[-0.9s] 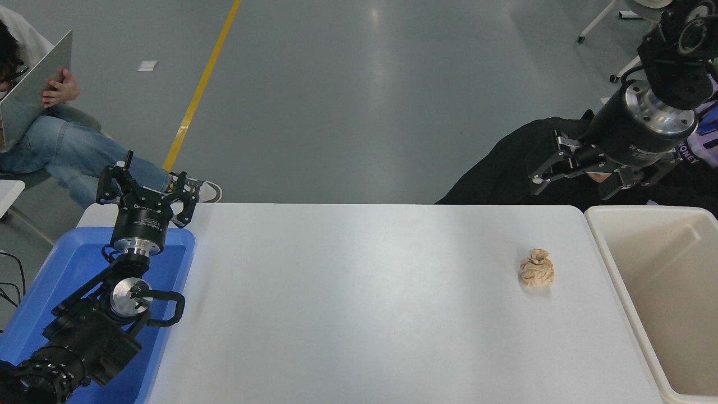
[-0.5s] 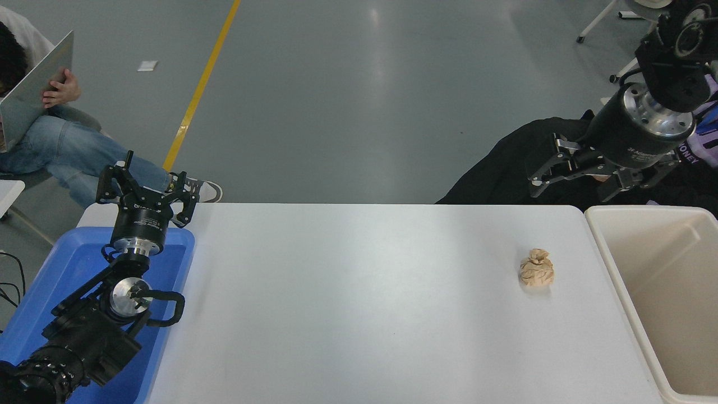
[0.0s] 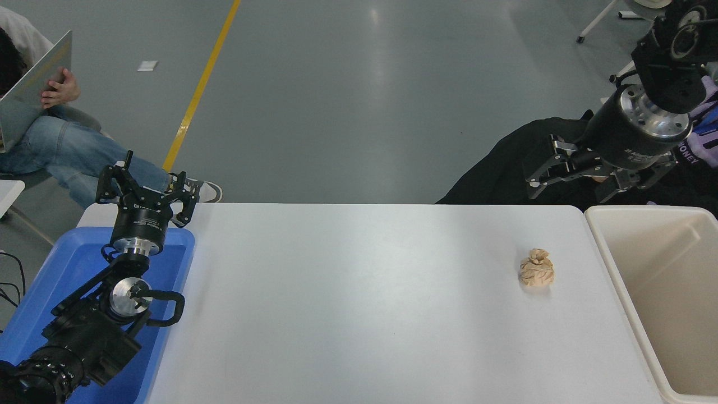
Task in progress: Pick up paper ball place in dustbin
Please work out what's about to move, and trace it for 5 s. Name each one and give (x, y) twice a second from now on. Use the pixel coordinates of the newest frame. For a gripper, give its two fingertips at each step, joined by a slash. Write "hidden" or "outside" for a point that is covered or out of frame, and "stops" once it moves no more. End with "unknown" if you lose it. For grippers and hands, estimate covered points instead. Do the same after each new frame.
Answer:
crumpled brown paper ball: (537, 269) (537, 269) (537, 269) (537, 269) (537, 269) (537, 269) (537, 269) (536, 269) (538, 269) (551, 256) (565, 235)
robot's right gripper: (536, 192)/(599, 196) (534, 204)/(597, 207) (511, 228)/(569, 232) (524, 215)/(574, 217) (527, 246)/(572, 252) (524, 255)/(565, 266) (523, 256)/(563, 267) (536, 269)/(536, 269) (534, 274)/(534, 274) (558, 272)/(558, 272) (558, 222)/(558, 222)

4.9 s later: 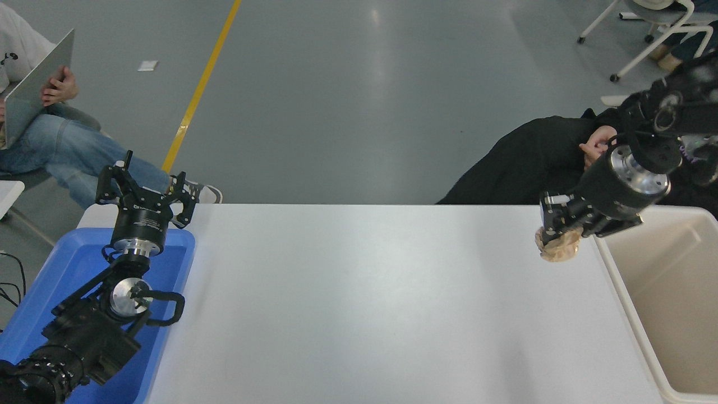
crumpled brown paper ball: (559, 241) (590, 210) (639, 200) (710, 244) hidden (706, 286) (706, 290) hidden hidden hidden hidden
robot's right gripper: (557, 236)/(557, 236) (567, 186)/(567, 186) (646, 197)/(646, 197) outside outside (717, 286)/(717, 286) (716, 289)/outside (711, 270)/outside (708, 267)/outside (692, 255)/outside (635, 225)/(691, 252)

